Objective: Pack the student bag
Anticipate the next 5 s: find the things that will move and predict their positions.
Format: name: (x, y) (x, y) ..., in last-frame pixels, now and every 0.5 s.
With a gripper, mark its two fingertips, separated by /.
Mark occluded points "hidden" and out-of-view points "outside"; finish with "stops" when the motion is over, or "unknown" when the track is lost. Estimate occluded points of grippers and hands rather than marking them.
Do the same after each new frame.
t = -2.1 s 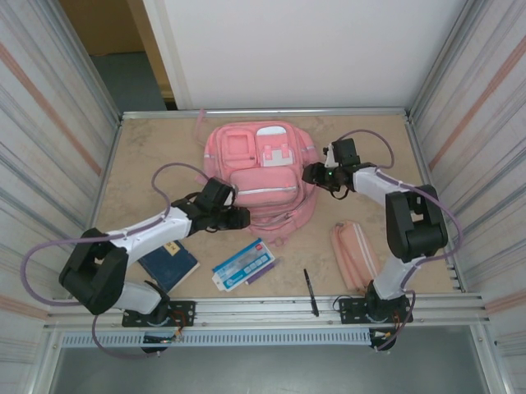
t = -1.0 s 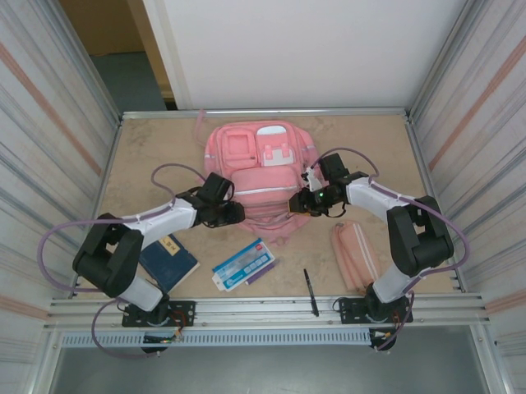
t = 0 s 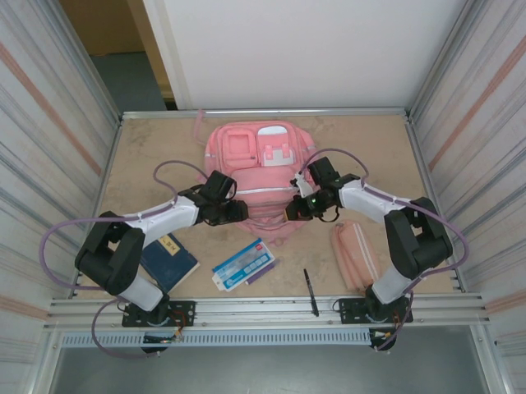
pink backpack: (261, 176) (261, 176) (262, 176) (269, 176) (279, 176) stops
robot's left gripper: (233, 217)/(247, 214) (227, 217)/(247, 213) (229, 209)/(233, 208) (234, 201)/(235, 201) (238, 195)/(238, 195) (234, 197)/(234, 197) (235, 198)/(235, 197) (233, 199)/(242, 196) (238, 221)/(254, 220) (245, 222)/(261, 227) (253, 224)/(253, 224)
robot's right gripper: (285, 218)/(285, 218) (283, 216)/(283, 216) (280, 219)/(280, 219) (271, 223)/(272, 223) (262, 217)/(262, 217) (250, 221)/(250, 221) (240, 227)/(244, 225) (246, 229)/(253, 224) (263, 215)/(273, 210) (278, 207)/(289, 202) (275, 210)/(286, 206)

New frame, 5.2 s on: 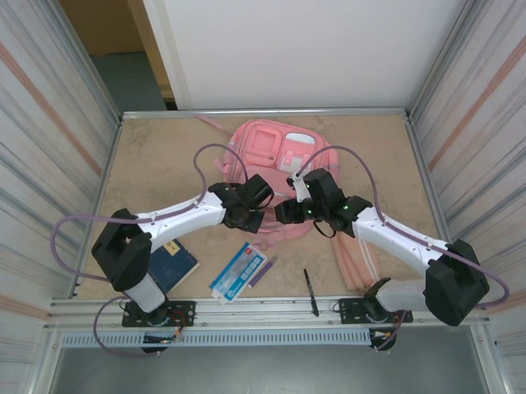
pink backpack: (279, 176) (276, 176) (277, 176) (276, 177) (271, 179) (252, 178) (238, 177) stops
robot's left gripper: (252, 223)/(252, 223) (246, 219)/(246, 219) (245, 219)/(245, 219) (227, 206)/(227, 206) (222, 203)/(223, 203) (206, 212)/(206, 212) (219, 223)/(219, 223) (223, 222)/(223, 222) (210, 212)/(211, 212) (192, 199)/(192, 199) (185, 200)/(188, 197)
robot's right gripper: (274, 212)/(285, 208) (263, 234)/(270, 215) (252, 230)/(254, 219) (254, 219)/(254, 219) (261, 217)/(261, 217) (247, 206)/(247, 206) (251, 221)/(249, 209) (238, 238)/(237, 225) (243, 222)/(243, 222) (250, 217)/(250, 217) (253, 223)/(252, 223)

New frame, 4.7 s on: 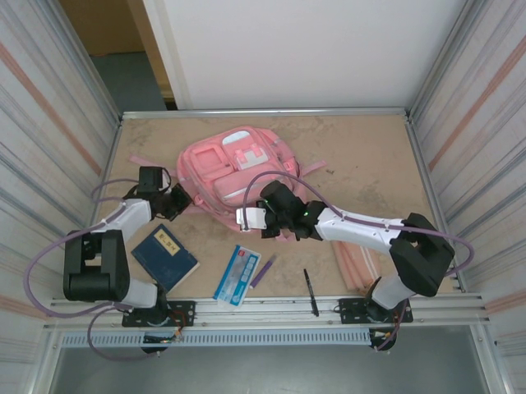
pink backpack: (241, 179) (241, 180) (241, 180) (242, 181) (242, 181) (242, 181) (242, 180) (242, 179) (242, 172) (242, 166) (253, 170)
dark blue notebook: (165, 258) (165, 258) (165, 258) (165, 258) (165, 258) (170, 255) (191, 244) (198, 240) stops
robot's left gripper: (192, 200)/(192, 200) (185, 200)/(188, 197) (198, 193)/(209, 191) (218, 201)/(234, 204) (180, 230)/(198, 220) (165, 256)/(175, 242) (200, 242)/(214, 232) (196, 242)/(211, 232) (184, 254)/(202, 242) (179, 260)/(196, 246) (201, 224)/(215, 213)
robot's right gripper: (250, 220)/(250, 219) (253, 226)/(253, 220) (255, 227)/(257, 216) (271, 217)/(291, 189) (268, 215)/(290, 203) (209, 245)/(224, 235) (245, 214)/(264, 211) (265, 197)/(277, 205) (264, 195)/(264, 195) (259, 159)/(259, 159) (269, 167)/(269, 167)

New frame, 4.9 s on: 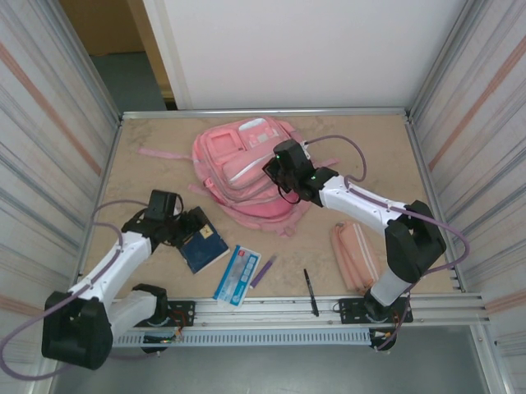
pink backpack: (251, 170) (265, 172) (276, 169) (270, 166) (264, 163) stops
dark blue notebook: (198, 240) (198, 240) (198, 240) (198, 240) (198, 240) (199, 239) (201, 237) (202, 231) (203, 224) (206, 208) (225, 189)
robot's left gripper: (195, 234)/(208, 222) (218, 195)/(232, 185) (218, 184)/(232, 174) (175, 241)/(192, 228) (181, 251)/(197, 239) (185, 249)/(201, 237) (186, 248)/(201, 234) (192, 239)/(205, 227) (199, 226)/(199, 226) (199, 209)/(200, 208) (215, 214)/(216, 212)
robot's right gripper: (268, 166)/(268, 166) (274, 152)/(274, 152) (285, 151)/(285, 151) (277, 176)/(278, 178) (234, 198)/(245, 198) (219, 234)/(227, 233) (220, 238)/(223, 237) (223, 234)/(226, 234) (221, 233)/(227, 233) (224, 221)/(231, 207) (225, 234)/(231, 214)

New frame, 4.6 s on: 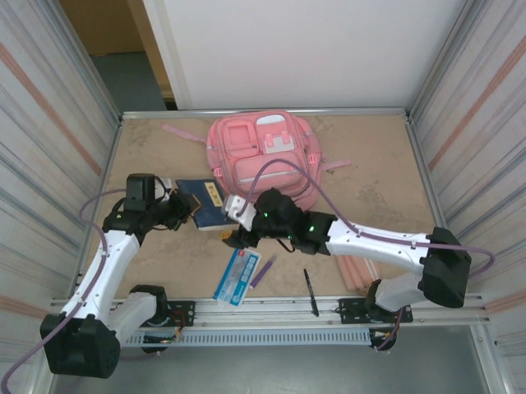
pink backpack: (264, 163) (264, 163) (264, 163) (264, 163) (264, 163) (264, 163) (262, 161) (262, 167) (266, 176) (268, 179) (269, 182)
dark blue notebook: (206, 204) (230, 185) (254, 166) (291, 145) (331, 147) (341, 158) (331, 168) (323, 180) (288, 204) (270, 191) hidden
robot's left gripper: (201, 206)/(202, 205) (217, 215)/(218, 213) (212, 218)/(218, 204) (211, 199)/(236, 193) (255, 172)/(275, 188) (276, 176)/(283, 193) (281, 180)/(281, 181) (274, 162)/(274, 163) (270, 148)/(270, 149) (273, 152)/(273, 153) (274, 152)/(274, 153)
robot's right gripper: (221, 233)/(227, 216) (225, 231)/(230, 214) (233, 222)/(234, 220) (302, 165)/(305, 163) (340, 158)/(342, 157) (351, 169)/(354, 168) (338, 175)/(341, 174) (337, 195)/(339, 193) (305, 223)/(305, 220) (274, 194)/(274, 191) (265, 184)/(265, 182)

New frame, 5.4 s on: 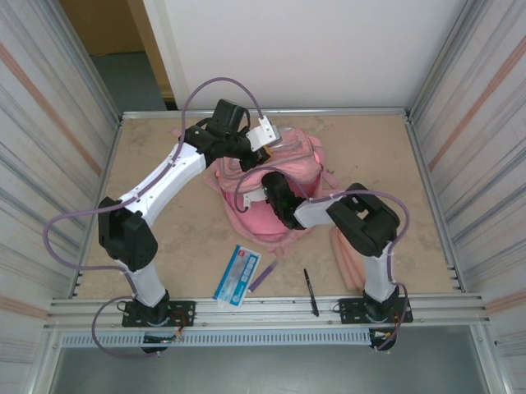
pink backpack: (270, 182) (269, 182) (269, 182) (269, 178) (269, 173) (268, 174) (268, 174) (257, 172) (247, 172) (242, 174) (237, 176)
robot's left gripper: (273, 154)/(273, 155) (272, 153)/(272, 154) (271, 152)/(272, 153) (274, 153)/(275, 155) (262, 152)/(270, 160) (206, 164)/(228, 158) (225, 165)/(226, 165) (219, 183)/(219, 183) (220, 197)/(220, 196) (221, 205)/(221, 205) (216, 207)/(216, 207)
robot's right gripper: (263, 172)/(263, 171) (265, 179)/(264, 172) (268, 194)/(267, 182) (264, 231)/(262, 218) (273, 222)/(283, 197) (303, 186)/(332, 176) (304, 202)/(325, 206) (293, 204)/(302, 207) (287, 166)/(297, 168) (292, 169)/(307, 170) (267, 225)/(280, 221)

